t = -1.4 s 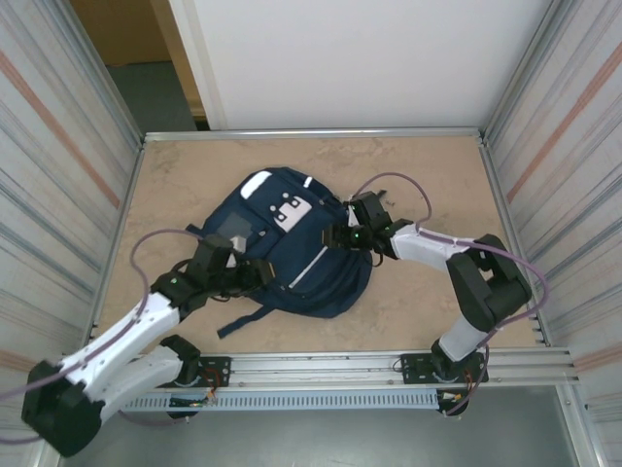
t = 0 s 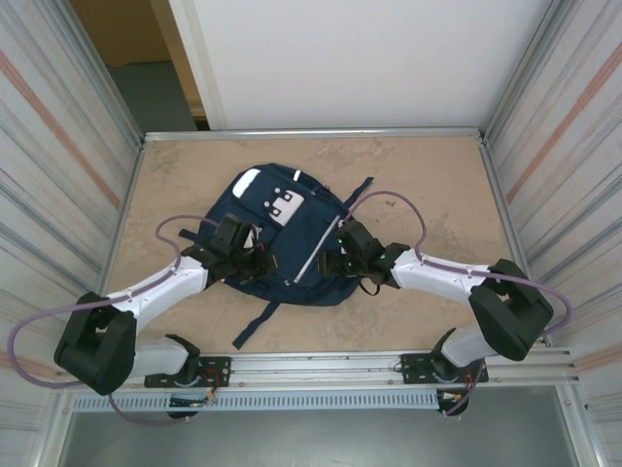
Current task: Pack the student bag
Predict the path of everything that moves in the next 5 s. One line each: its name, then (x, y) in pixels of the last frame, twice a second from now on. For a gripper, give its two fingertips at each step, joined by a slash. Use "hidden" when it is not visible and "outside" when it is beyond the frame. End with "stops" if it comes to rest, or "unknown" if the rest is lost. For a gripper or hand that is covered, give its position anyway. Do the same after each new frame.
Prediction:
left gripper: (276, 261)/(267, 275) (279, 258)/(267, 276) (282, 255)/(267, 276) (281, 249)/(265, 274) (286, 249)/(266, 274) (274, 239)/(257, 263) (263, 228)/(248, 251) (265, 244)/(250, 263) (265, 256)/(249, 269) (253, 244)/(237, 258) (241, 237)/(228, 256)
right gripper: (320, 259)/(322, 272) (314, 267)/(315, 281) (309, 275)/(308, 290) (272, 261)/(268, 278) (267, 263)/(262, 279) (277, 268)/(279, 285) (287, 274)/(295, 291) (283, 279)/(294, 295) (296, 271)/(306, 288) (305, 260)/(313, 279) (269, 270)/(279, 287)

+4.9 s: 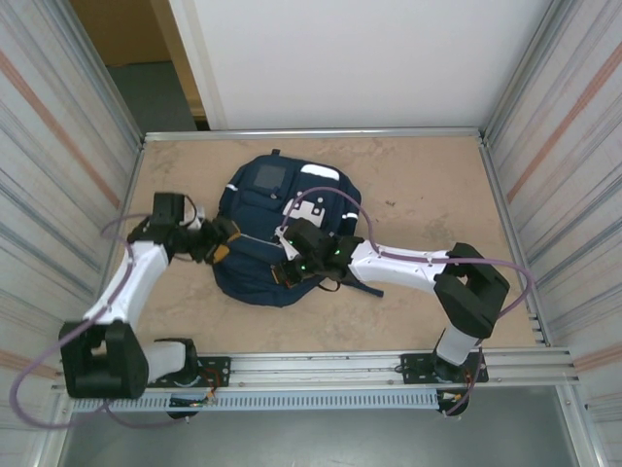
left gripper: (239, 233)/(226, 252) (248, 255)/(236, 272) (249, 256)/(234, 269) (260, 249)/(247, 262) (276, 242)/(267, 255) (293, 234)/(287, 247) (242, 246)/(238, 263) (224, 235)/(223, 254) (230, 219)/(227, 238) stops
right gripper: (272, 268)/(282, 285) (258, 280)/(268, 297) (290, 270)/(300, 290) (332, 256)/(338, 276) (368, 241)/(371, 261) (404, 226)/(403, 245) (418, 233)/(414, 252) (402, 227)/(401, 244) (410, 215)/(408, 233) stops

